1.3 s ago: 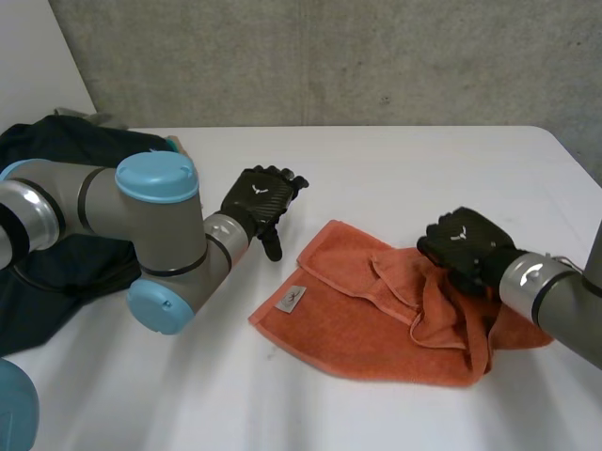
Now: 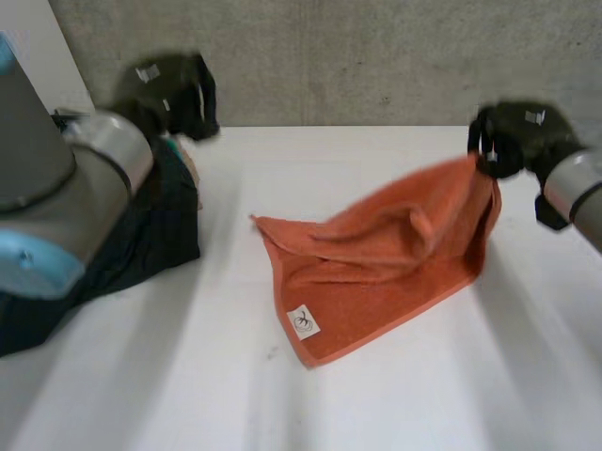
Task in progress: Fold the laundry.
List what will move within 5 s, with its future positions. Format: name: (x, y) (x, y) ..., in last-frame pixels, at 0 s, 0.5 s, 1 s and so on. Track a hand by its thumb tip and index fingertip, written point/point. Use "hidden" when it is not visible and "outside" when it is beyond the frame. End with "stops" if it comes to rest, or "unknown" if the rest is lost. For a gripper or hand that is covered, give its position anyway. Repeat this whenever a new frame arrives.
orange towel: (381, 256) (374, 259) (367, 263) (365, 250) (363, 237) (359, 206) (355, 217) (353, 216) (345, 224) (317, 229) (337, 87)
left robot hand: (201, 134)/(215, 130) (219, 192)/(237, 150) (237, 250)/(258, 171) (238, 219)/(253, 166) (239, 188)/(247, 161) (233, 187)/(242, 165) (231, 251)/(246, 224) (222, 234)/(237, 207) (196, 212)/(206, 188) (130, 151)/(136, 124) outside
right robot hand: (480, 166)/(472, 150) (447, 212)/(429, 197) (414, 257)/(387, 243) (441, 178)/(424, 159) (469, 99)/(461, 75) (480, 151)/(474, 133) (479, 269)/(465, 235) (428, 265)/(365, 228) (457, 206)/(428, 184) outside outside

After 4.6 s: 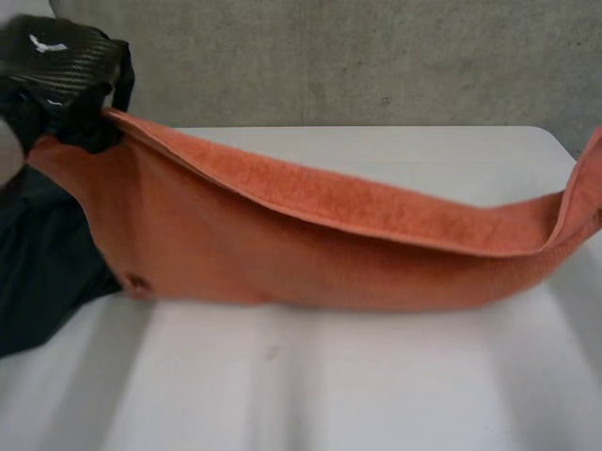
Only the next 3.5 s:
orange towel: (310, 230) (343, 52) (348, 113) (353, 175) (369, 250) (372, 218) (368, 112) (361, 188)
left robot hand: (115, 137)/(120, 109) outside outside outside (174, 273)/(191, 249) (175, 174)/(193, 151) (175, 118)/(186, 95) (181, 218)/(193, 192)
right robot hand: outside outside outside outside (570, 291)/(552, 272) (585, 190)/(572, 166) (585, 113)/(576, 93) (562, 217)/(555, 202)

